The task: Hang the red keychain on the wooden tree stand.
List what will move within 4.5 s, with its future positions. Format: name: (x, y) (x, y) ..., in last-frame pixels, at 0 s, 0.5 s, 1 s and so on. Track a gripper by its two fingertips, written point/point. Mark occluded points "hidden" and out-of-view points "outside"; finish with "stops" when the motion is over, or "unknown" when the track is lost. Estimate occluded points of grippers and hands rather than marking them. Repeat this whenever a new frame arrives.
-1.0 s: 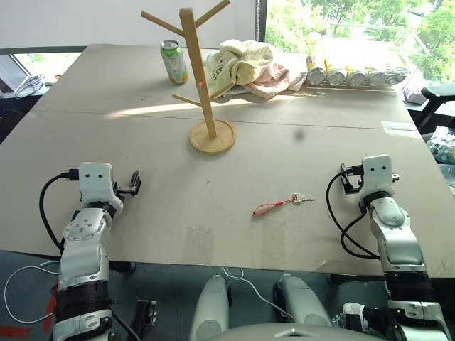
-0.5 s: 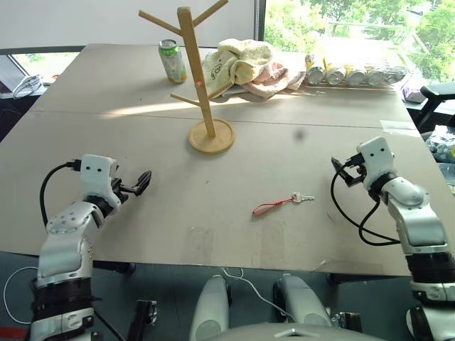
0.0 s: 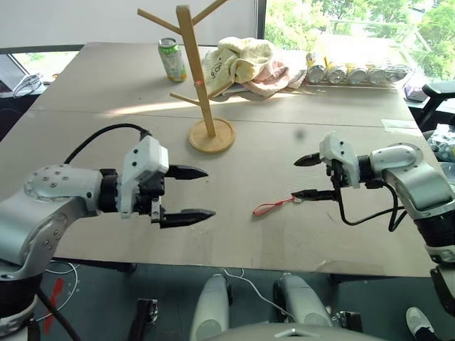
red keychain with key: (284, 202) (284, 202) (284, 202) (283, 201) (284, 202) (284, 201) (278, 191) (245, 147) (223, 101) (212, 102)
left gripper: (216, 212)/(208, 175) (216, 237)/(215, 192) (217, 245)/(216, 200) (219, 242)/(217, 197) (220, 239)/(218, 194) (220, 237)/(218, 192) (218, 224)/(211, 182) (205, 159)/(178, 130) (178, 119)/(141, 98) (171, 119)/(133, 99)
right gripper: (291, 194)/(294, 164) (277, 215)/(274, 183) (274, 215)/(271, 196) (275, 209)/(273, 195) (277, 216)/(272, 188) (277, 209)/(275, 193) (272, 193)/(272, 189) (243, 145)/(246, 140) (224, 100)/(227, 94) (215, 102)/(218, 96)

